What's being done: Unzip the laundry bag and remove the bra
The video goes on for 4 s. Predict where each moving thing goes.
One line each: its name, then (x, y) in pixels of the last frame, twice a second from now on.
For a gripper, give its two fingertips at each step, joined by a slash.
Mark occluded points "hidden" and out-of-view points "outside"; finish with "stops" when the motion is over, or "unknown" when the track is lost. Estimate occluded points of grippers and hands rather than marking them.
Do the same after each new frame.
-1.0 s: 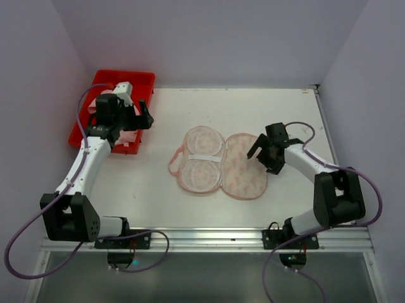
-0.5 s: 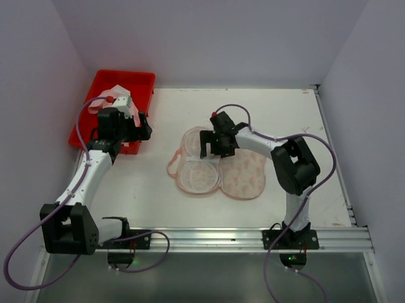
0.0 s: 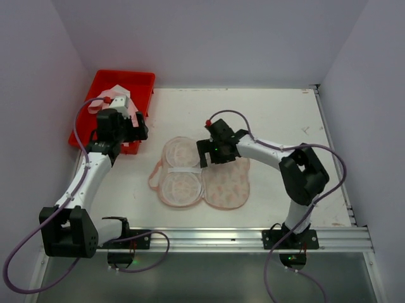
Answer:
pink floral mesh laundry bag: (202, 174) (202, 174) (204, 171) (232, 162) (231, 162) (227, 163) stops
robot's left gripper: (126, 130)/(147, 129) (125, 130)/(147, 129) (125, 130)/(147, 129) (125, 130)/(147, 129) (127, 131)/(148, 129) (126, 129)/(147, 127) (89, 121)/(117, 118) (75, 159)/(102, 151) (84, 164)/(110, 156)
robot's right gripper: (203, 166)/(222, 162) (235, 168)/(252, 173) (243, 169)/(243, 169) (255, 135)/(255, 135) (217, 153)/(217, 153) (203, 154)/(221, 155) (276, 119)/(301, 124) (317, 155)/(342, 160) (311, 159)/(337, 163)

